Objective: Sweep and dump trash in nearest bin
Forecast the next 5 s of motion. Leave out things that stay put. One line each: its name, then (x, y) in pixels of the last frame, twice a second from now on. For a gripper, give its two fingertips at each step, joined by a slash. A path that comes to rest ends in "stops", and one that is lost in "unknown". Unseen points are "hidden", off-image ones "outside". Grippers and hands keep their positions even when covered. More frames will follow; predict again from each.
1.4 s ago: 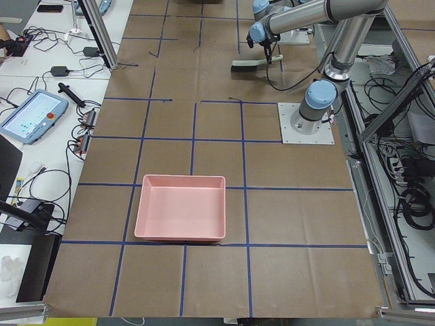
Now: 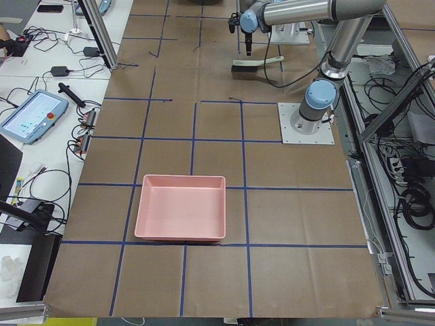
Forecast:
robot's left gripper: (249, 56)/(249, 46) (227, 48)/(230, 37) (216, 49)/(219, 38) (215, 52)/(217, 40) stops

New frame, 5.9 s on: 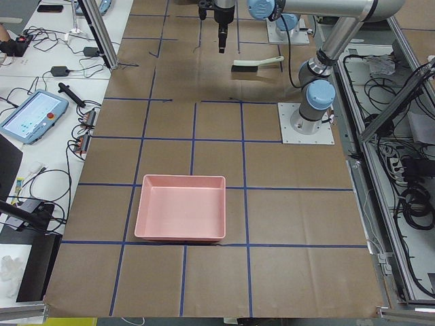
pale green dustpan: hidden hidden (170, 8) (169, 27) (170, 40) (170, 51) (170, 58) (170, 61) stops
robot's right gripper: outside outside outside (190, 23)/(189, 19) (188, 42)/(187, 38) (188, 51)/(188, 47) (188, 56)/(188, 52) (188, 59)/(188, 56) (188, 59)/(188, 56) (185, 52)/(185, 41) (187, 26)/(187, 15)

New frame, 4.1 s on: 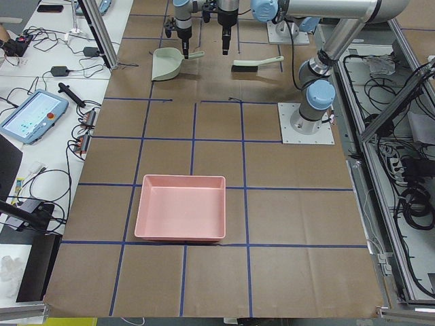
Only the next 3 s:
robot's right gripper: (187, 59)/(188, 54) (185, 47)/(185, 36) (188, 20)/(187, 10) outside outside stops

